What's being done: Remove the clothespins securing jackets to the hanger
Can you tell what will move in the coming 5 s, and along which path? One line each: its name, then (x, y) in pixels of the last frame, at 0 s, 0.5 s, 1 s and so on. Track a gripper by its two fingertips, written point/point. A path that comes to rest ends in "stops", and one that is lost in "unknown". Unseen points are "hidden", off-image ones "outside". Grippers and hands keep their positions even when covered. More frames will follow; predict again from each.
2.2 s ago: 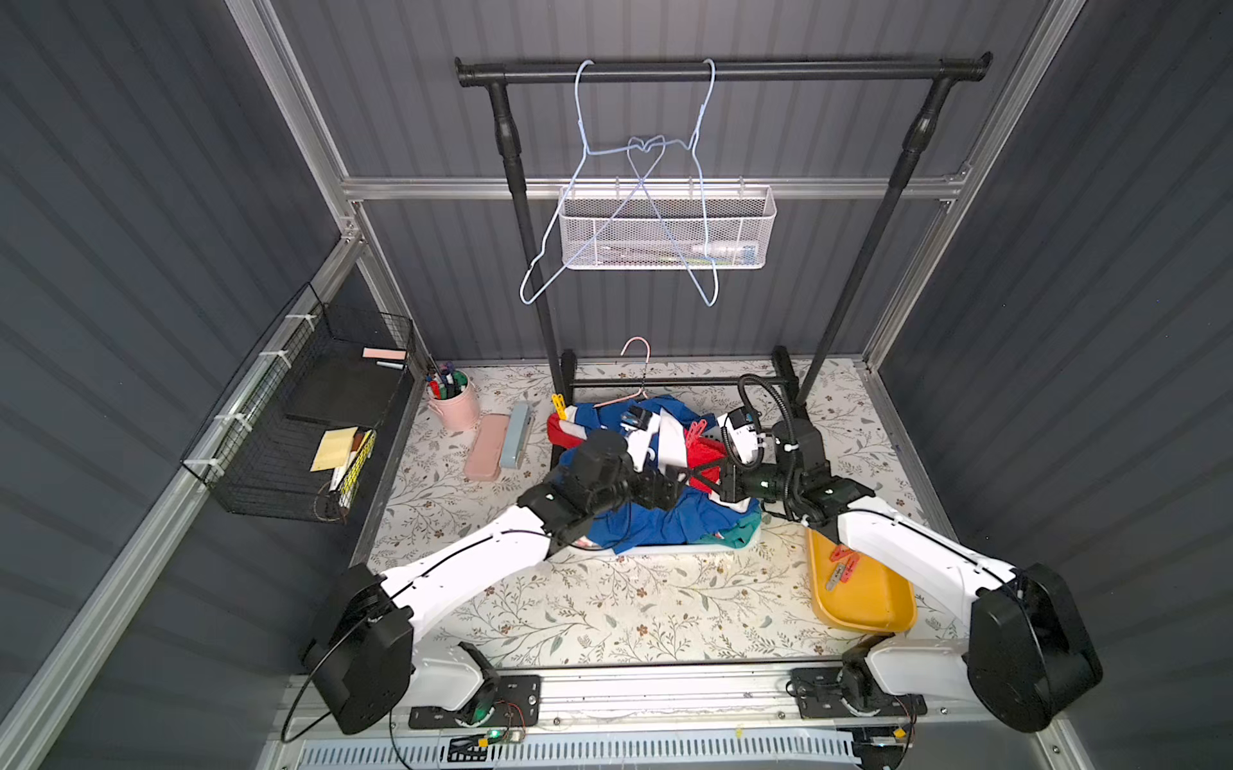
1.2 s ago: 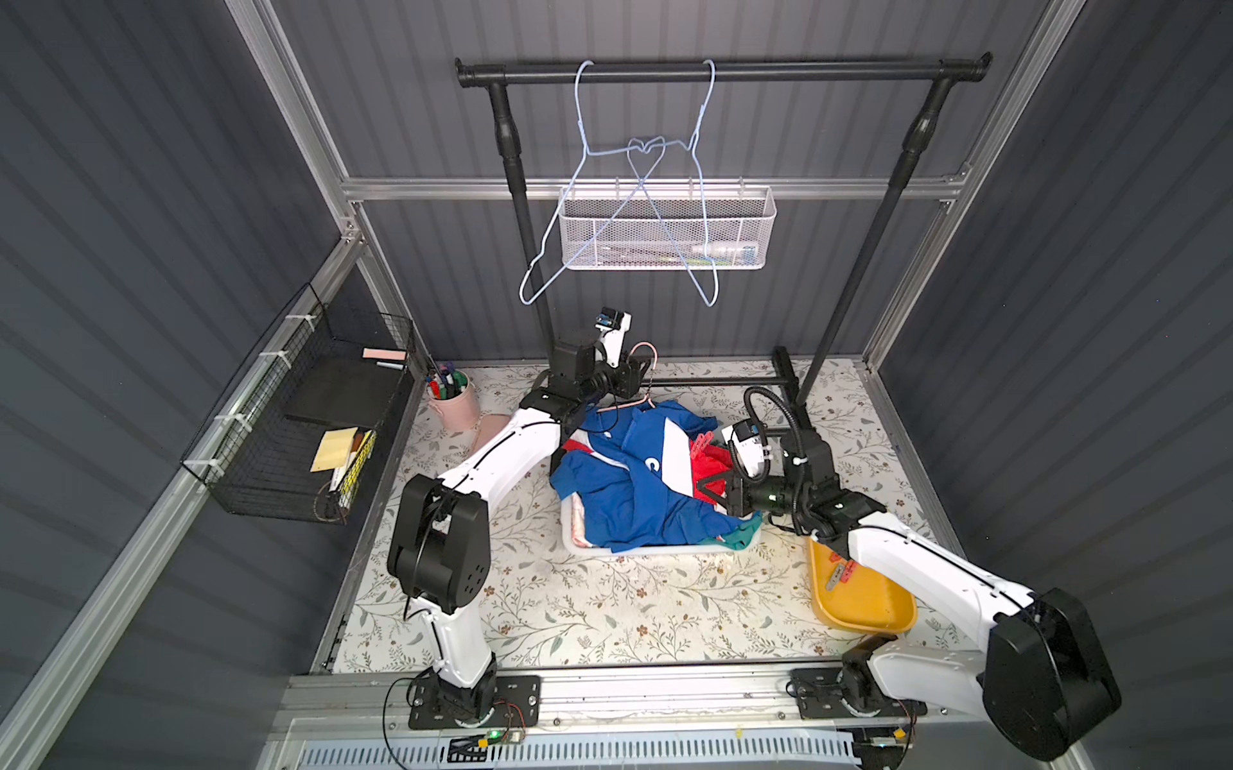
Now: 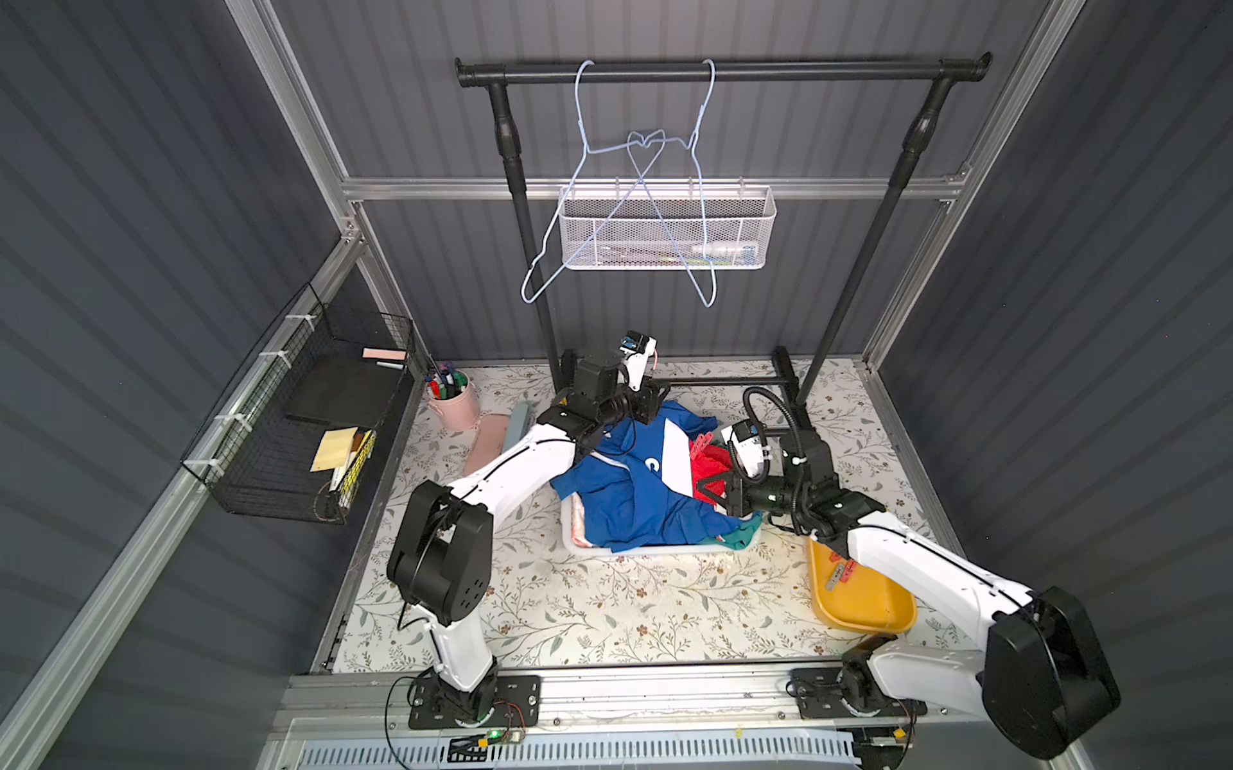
red clothespin: (703, 441) (703, 443) (703, 447) (701, 447) (701, 448) (701, 446) (701, 445) (753, 429) hidden (823, 522) (808, 502)
robot's right gripper: (697, 487)/(699, 487) (699, 488)/(700, 488) (710, 474)/(731, 471) (695, 454)/(713, 452) (686, 444)/(699, 444) (690, 443)/(698, 443) (690, 441)/(694, 441) (759, 415)/(764, 416) (860, 520)/(865, 526) (830, 514)/(833, 519) (809, 484)/(815, 494)

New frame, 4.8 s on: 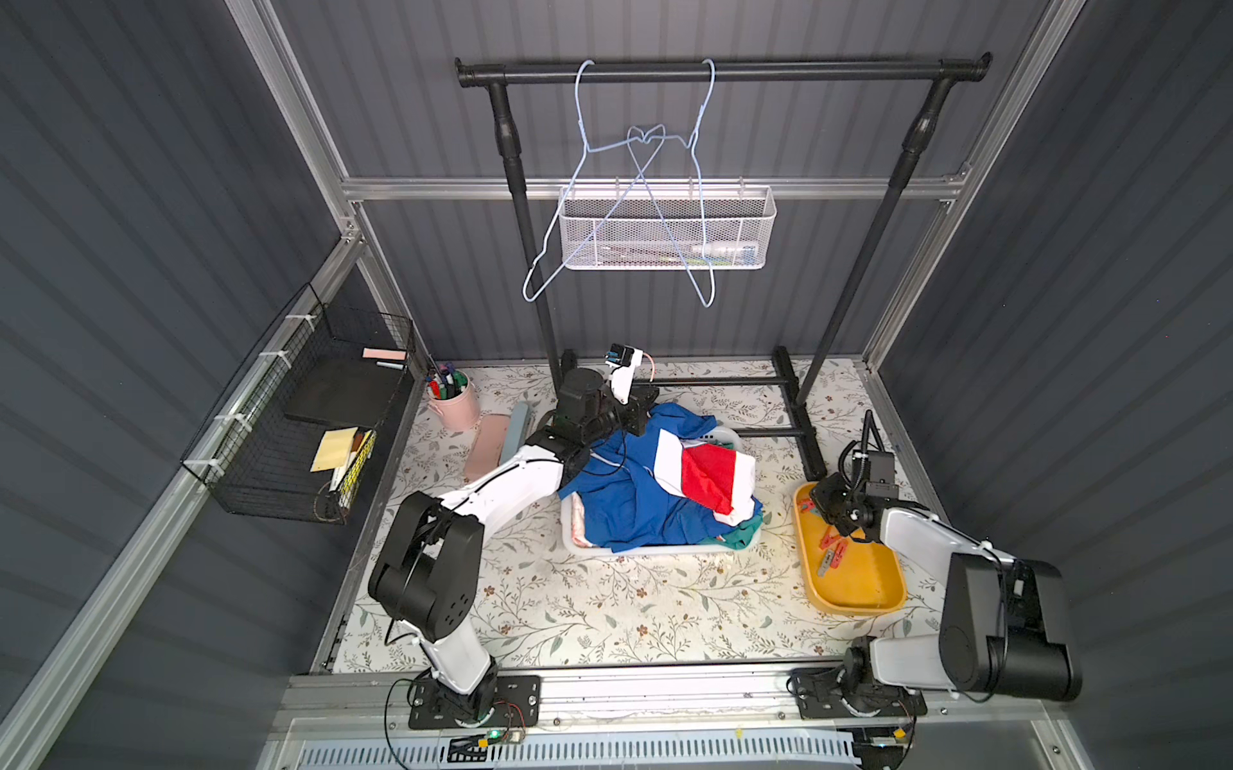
pink wire hanger: (644, 408) (644, 408) (649, 415) (659, 426) (668, 437) (664, 434) stops
robot's left gripper: (658, 392)/(659, 392) (656, 390)/(657, 391) (666, 387)/(667, 387) (685, 388)/(687, 389) (706, 419)/(708, 419) (662, 419)/(687, 421) (580, 380)/(614, 383) (567, 427)/(592, 428) (577, 438)/(596, 441) (581, 453)/(597, 457) (584, 456)/(594, 458)
robot's right gripper: (816, 496)/(819, 501) (817, 467)/(837, 493) (717, 410)/(742, 418) (693, 460)/(725, 461) (712, 475)/(745, 481) (698, 469)/(728, 475) (693, 465)/(723, 471) stops

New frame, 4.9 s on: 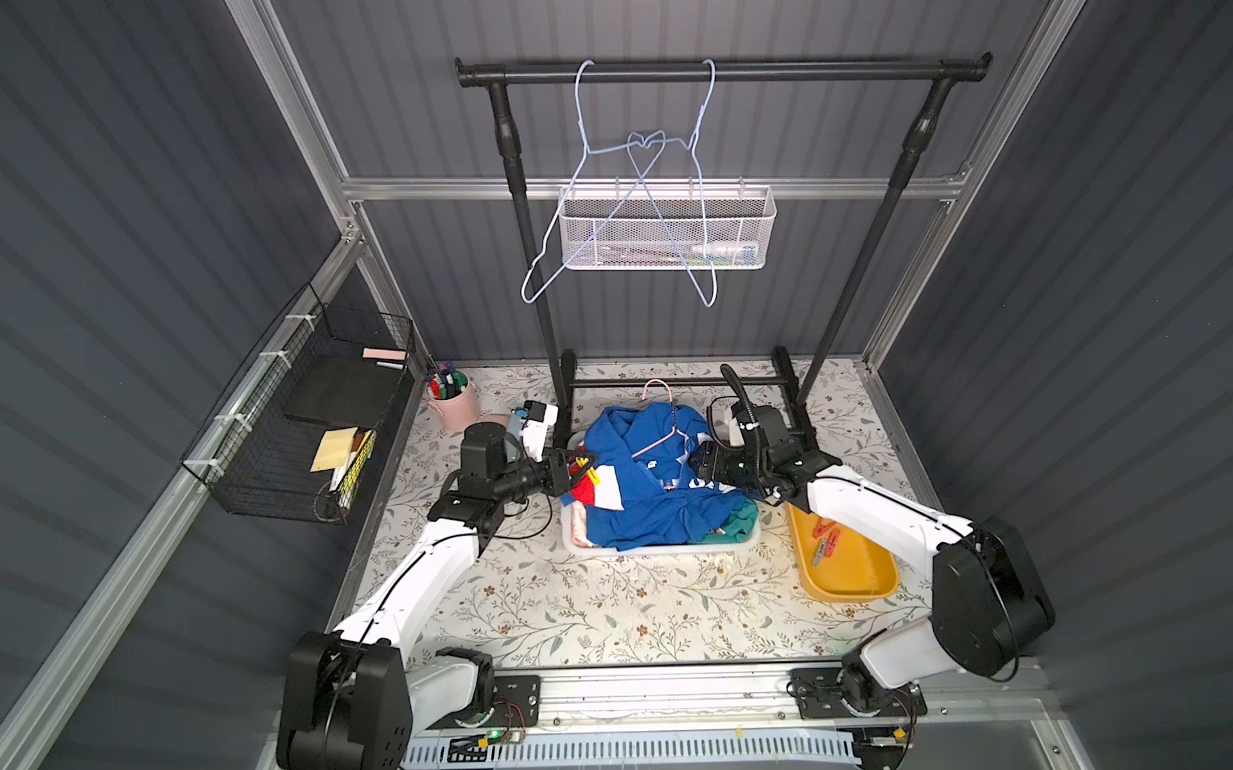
robot's right gripper: (688, 461)/(719, 468) (687, 460)/(717, 467) (686, 459)/(716, 466) (686, 459)/(716, 466) (684, 458)/(714, 465) (681, 455)/(710, 463) (681, 455)/(710, 463) (679, 454)/(708, 462) (679, 454)/(708, 462) (686, 467)/(720, 472) (687, 439)/(727, 442)

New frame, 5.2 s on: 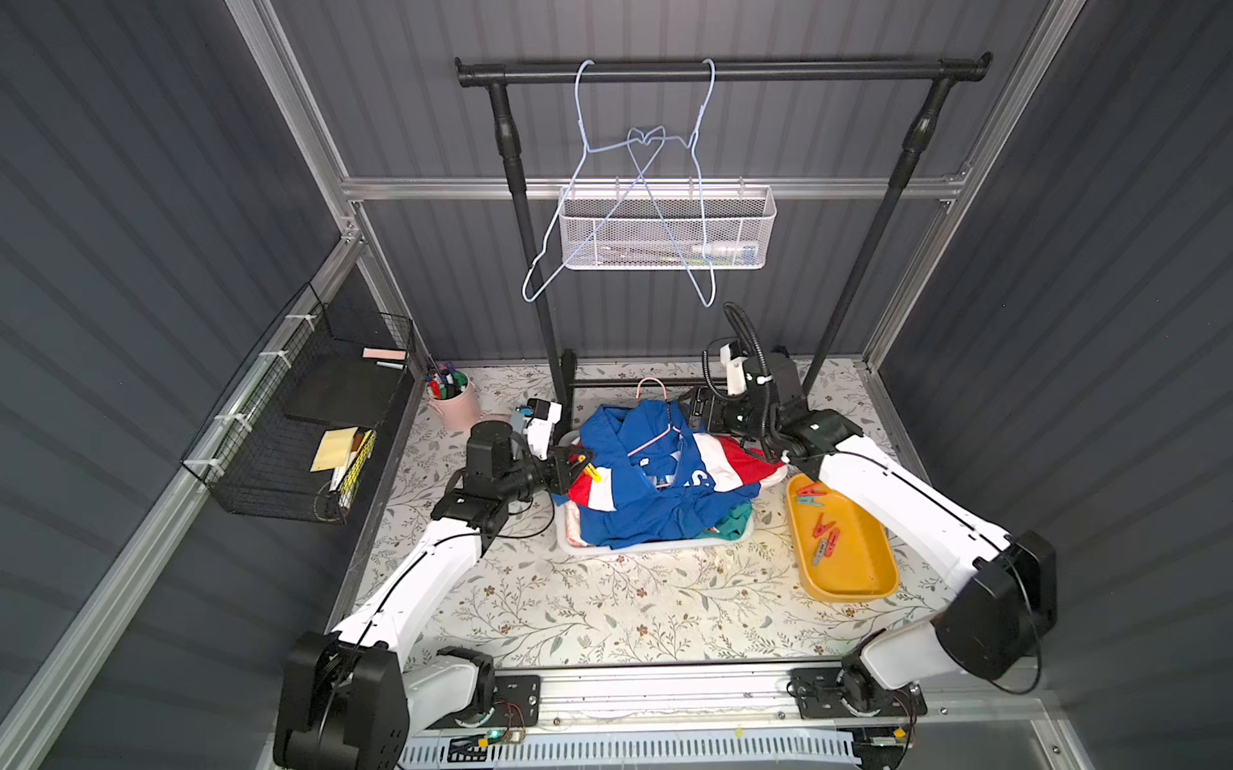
robot's left gripper: (590, 454)/(594, 455) (590, 453)/(594, 454) (589, 452)/(597, 454) (578, 420)/(604, 429) (588, 413)/(610, 429) (609, 431)/(626, 445) (610, 444)/(620, 453) (612, 450)/(618, 454) (615, 448)/(620, 452) (611, 447)/(616, 449) (602, 448)/(607, 449)
robot's right gripper: (678, 402)/(717, 406) (657, 407)/(675, 409) (660, 409)/(662, 409) (681, 399)/(683, 399) (683, 393)/(684, 394) (680, 394)/(682, 394) (680, 395)/(682, 395) stops

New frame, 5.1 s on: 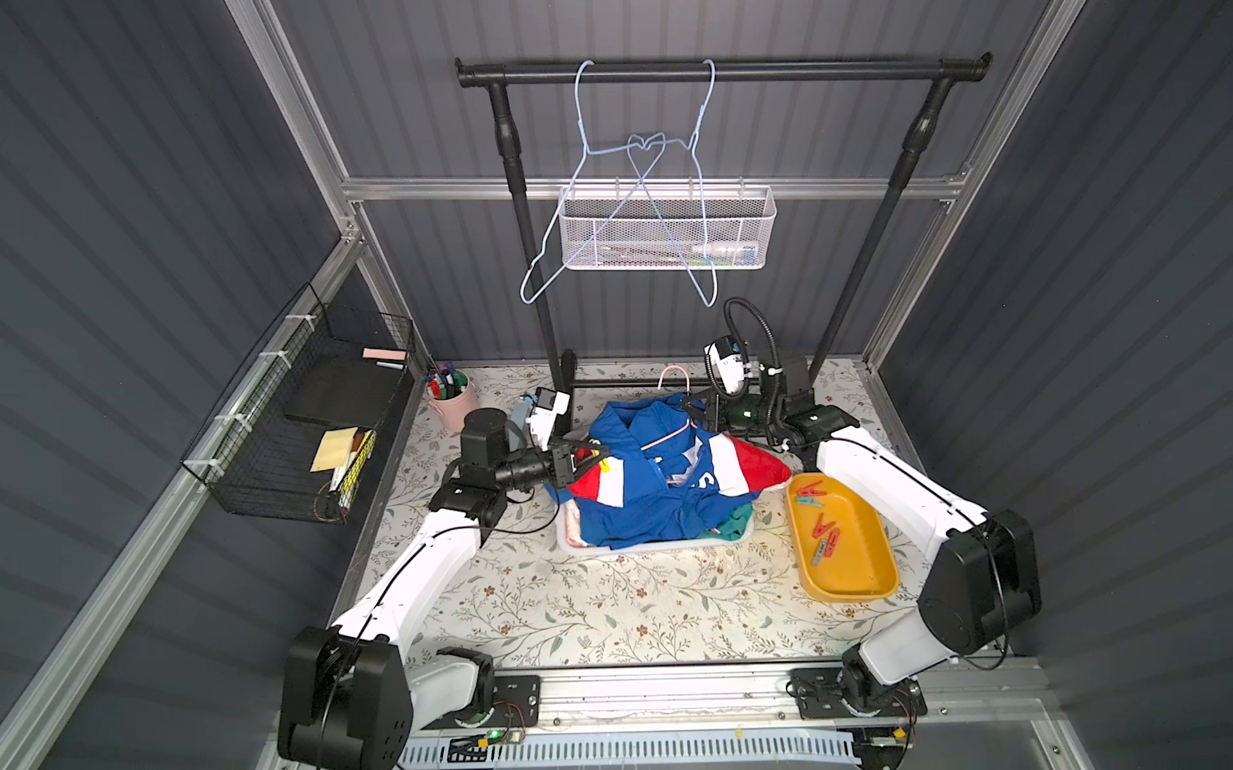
yellow clothespin: (601, 462) (601, 458) (602, 464) (603, 477) (603, 481) (603, 483) (603, 483) (607, 485) (611, 453) (615, 422) (633, 423)
robot's left gripper: (602, 447)/(606, 449) (599, 437)/(604, 440) (599, 433)/(607, 438) (592, 446)/(607, 454) (593, 450)/(611, 461) (598, 458)/(614, 467) (606, 464)/(610, 466) (611, 465)/(614, 467) (604, 437)/(607, 438) (617, 400)/(620, 401) (636, 397)/(639, 399)
robot's right gripper: (681, 404)/(682, 404) (680, 402)/(681, 402) (676, 409)/(677, 409) (676, 413)/(677, 412) (675, 416)/(676, 416) (674, 416)/(675, 416) (674, 416)/(675, 416) (675, 416)/(676, 415) (677, 419)/(678, 419) (663, 422)/(690, 404) (618, 442)/(635, 424)

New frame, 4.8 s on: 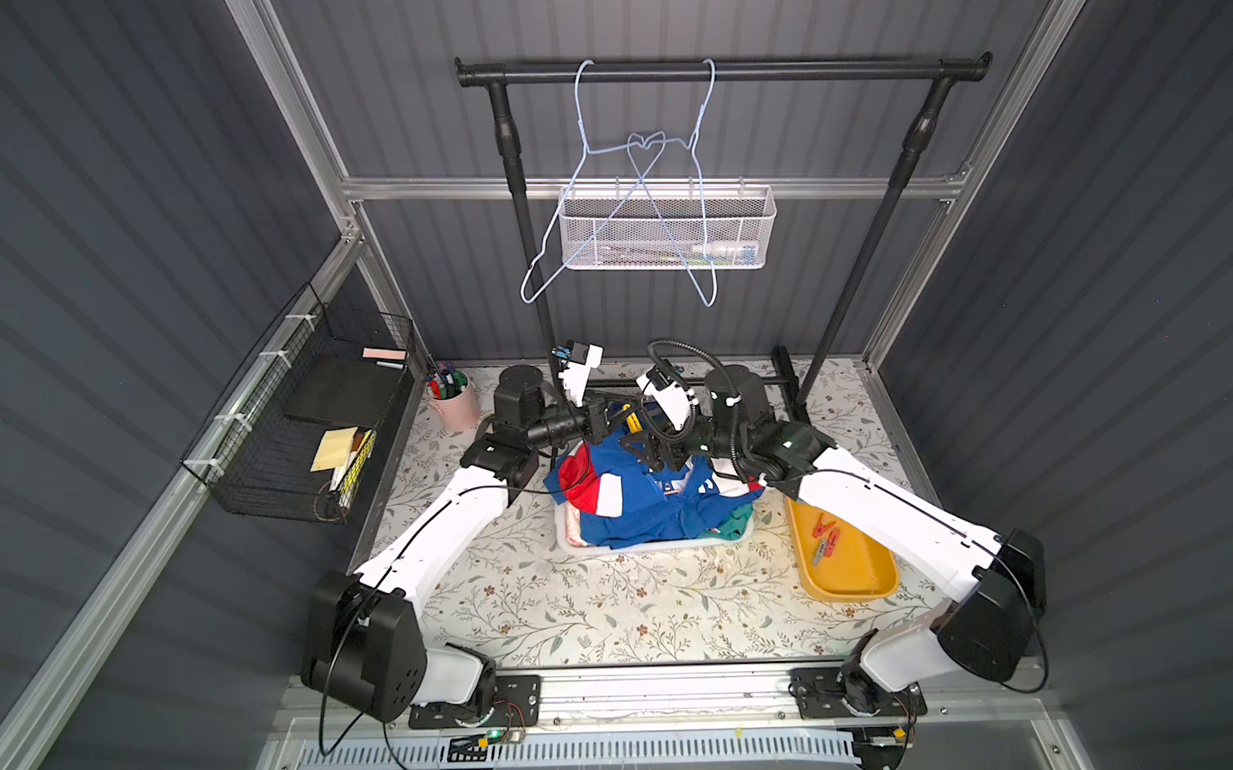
pink wire hanger: (663, 433) (663, 433) (663, 433) (663, 433) (663, 433) (663, 433) (663, 433) (663, 431) (661, 429) (663, 423) (674, 407)
yellow clothespin: (632, 422) (635, 424) (637, 427) (658, 419) (707, 445) (765, 497) (812, 538) stops
robot's left gripper: (634, 400)/(637, 401) (637, 398)/(640, 399) (637, 401)/(640, 402) (636, 401)/(653, 411) (626, 398)/(654, 414) (618, 402)/(650, 417) (609, 424)/(642, 439) (608, 443)/(640, 453) (608, 445)/(641, 455) (605, 422)/(640, 436) (607, 398)/(653, 417)
robot's right gripper: (621, 442)/(643, 418) (623, 434)/(633, 424) (624, 427)/(630, 422) (640, 429)/(645, 425) (758, 442)/(765, 442) (823, 515)/(845, 536) (743, 417)/(775, 424) (660, 397)/(686, 397) (657, 401)/(673, 401) (667, 401)/(668, 401) (686, 364)/(688, 363)

